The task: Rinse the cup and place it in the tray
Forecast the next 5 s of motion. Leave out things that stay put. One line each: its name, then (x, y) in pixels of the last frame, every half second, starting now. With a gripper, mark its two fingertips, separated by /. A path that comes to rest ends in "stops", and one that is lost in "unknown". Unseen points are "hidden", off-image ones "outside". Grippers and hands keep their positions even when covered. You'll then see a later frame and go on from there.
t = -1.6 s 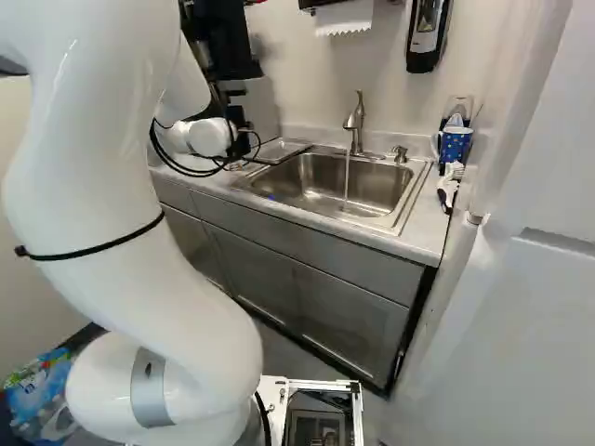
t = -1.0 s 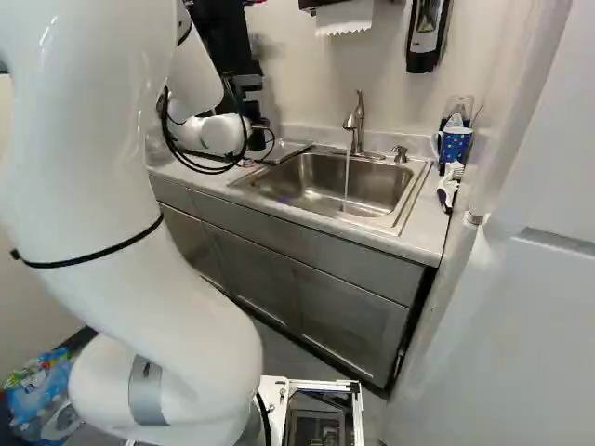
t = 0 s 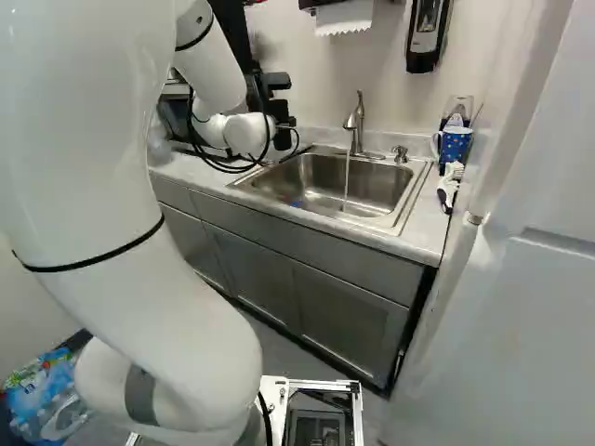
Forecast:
dark blue cup: (281, 131) (294, 139) (306, 148) (319, 158) (331, 169) (337, 172) (341, 174) stops
robot gripper: (272, 120)/(293, 122) (285, 129)/(306, 132) (298, 139)/(319, 141) (310, 149)/(331, 152) (322, 159)/(343, 162) (328, 163)/(349, 166) (331, 165)/(354, 169) stops

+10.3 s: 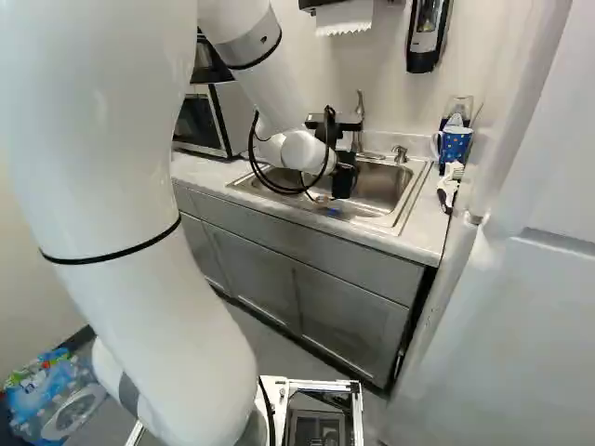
dark blue cup: (343, 176) (343, 176) (337, 175) (325, 165) (313, 155) (307, 146) (304, 138) (302, 131) (301, 125) stops
robot gripper: (334, 166)/(356, 170) (334, 166)/(356, 170) (326, 165)/(349, 169) (315, 155)/(337, 159) (303, 144)/(325, 148) (297, 136)/(319, 139) (293, 128)/(316, 131) (292, 120)/(315, 123) (292, 114)/(314, 116) stops

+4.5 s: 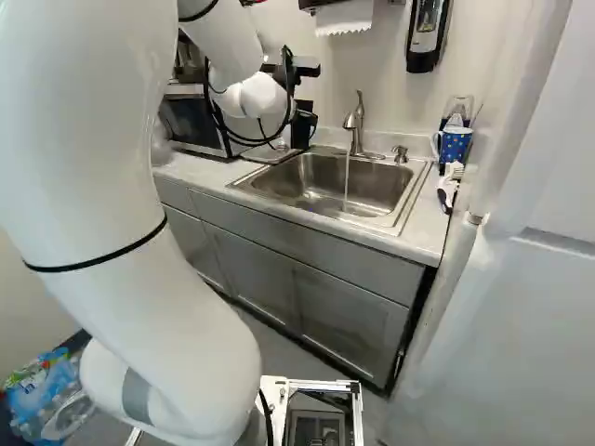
robot gripper: (293, 112)/(315, 118) (295, 111)/(314, 120) (297, 109)/(313, 122) (299, 108)/(312, 125) (303, 106)/(309, 126) (305, 105)/(306, 127) stops

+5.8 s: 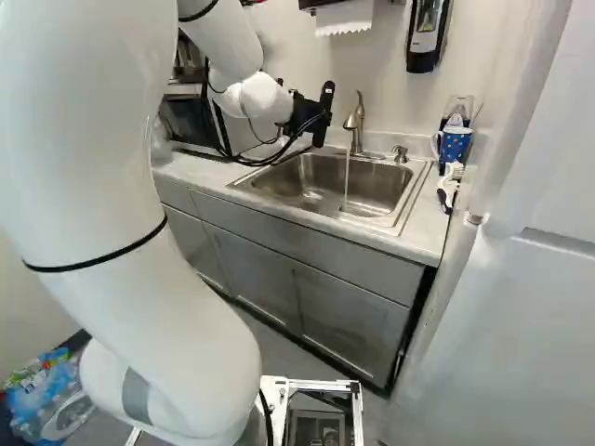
dark blue cup: (301, 113) (300, 115) (300, 119) (300, 121) (300, 122) (300, 124) (301, 124) (301, 124) (298, 124) (291, 123) (281, 125)
robot gripper: (309, 105)/(302, 126) (307, 105)/(304, 127) (304, 106)/(308, 127) (301, 107)/(310, 125) (298, 108)/(312, 123) (295, 110)/(314, 121) (294, 112)/(314, 119) (292, 114)/(314, 117) (288, 113)/(310, 116) (282, 113)/(303, 115) (272, 115)/(293, 117)

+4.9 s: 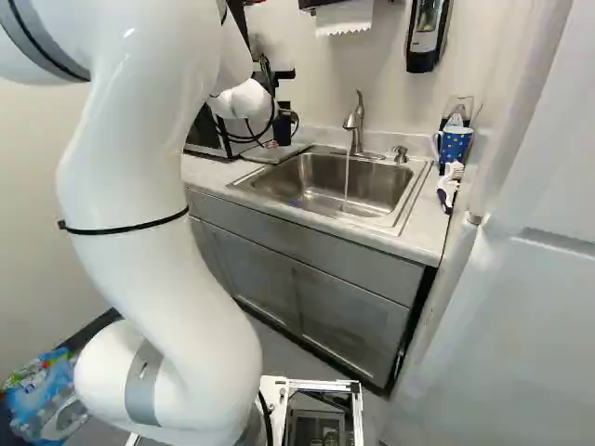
dark blue cup: (283, 124) (275, 129) (274, 134) stops
robot gripper: (273, 113)/(295, 116) (266, 120)/(286, 123) (265, 125)/(285, 127) (263, 127)/(289, 130) (262, 127)/(292, 130) (261, 123)/(293, 126) (260, 113)/(293, 116) (261, 104)/(294, 107) (266, 96)/(298, 99) (275, 89)/(307, 92) (287, 80)/(319, 83)

